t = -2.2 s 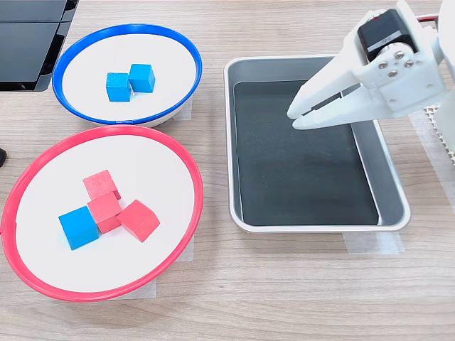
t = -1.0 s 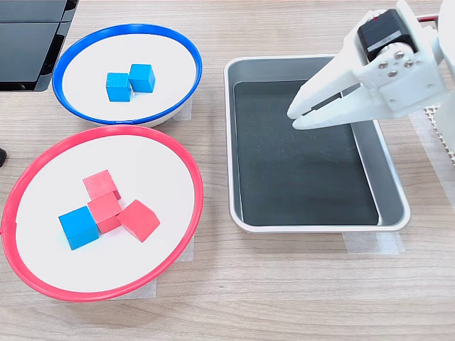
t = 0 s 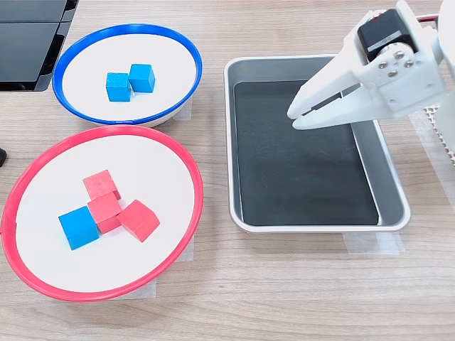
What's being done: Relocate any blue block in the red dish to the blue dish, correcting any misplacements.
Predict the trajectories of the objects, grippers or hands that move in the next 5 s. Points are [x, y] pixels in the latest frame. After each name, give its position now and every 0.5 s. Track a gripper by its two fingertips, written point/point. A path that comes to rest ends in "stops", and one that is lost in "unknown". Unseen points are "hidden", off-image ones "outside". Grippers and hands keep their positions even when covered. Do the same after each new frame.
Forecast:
gripper: [275, 139]/[275, 139] [275, 139]/[275, 139] [275, 139]/[275, 139] [266, 96]/[266, 96] [197, 131]/[204, 128] [107, 149]/[129, 150] [104, 152]/[141, 166] [115, 213]/[162, 224] [97, 240]/[145, 249] [86, 249]/[136, 259] [91, 269]/[140, 279]

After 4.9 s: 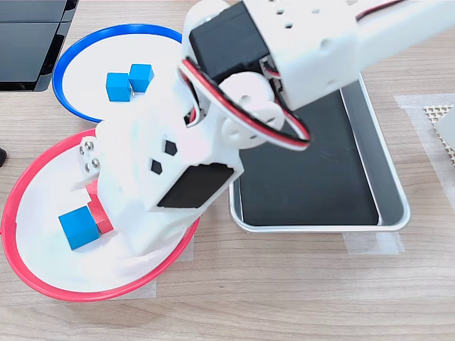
blue block: [79, 227] [79, 227] [87, 232] [97, 237] [102, 229] [98, 202] [101, 48] [115, 61] [130, 74] [143, 87] [145, 94]
red block: [106, 212] hidden hidden hidden hidden hidden [115, 209] stops
gripper: [90, 262]/[139, 273] [89, 270]/[136, 281] [73, 274]/[119, 287] [71, 274]/[83, 278] [99, 278]/[100, 279] [71, 264]/[73, 264] [67, 106]/[69, 106] [110, 34]/[111, 34] [135, 101]/[136, 101] [133, 123]/[134, 123] [142, 126]/[162, 123]

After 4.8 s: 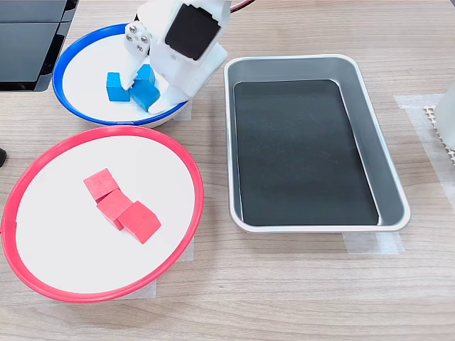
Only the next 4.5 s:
gripper: [138, 127]/[152, 125] [110, 88]/[114, 87] [164, 68]/[164, 68] [276, 103]/[276, 103] [293, 118]/[293, 118] [299, 137]/[299, 136] [301, 142]/[301, 142] stops

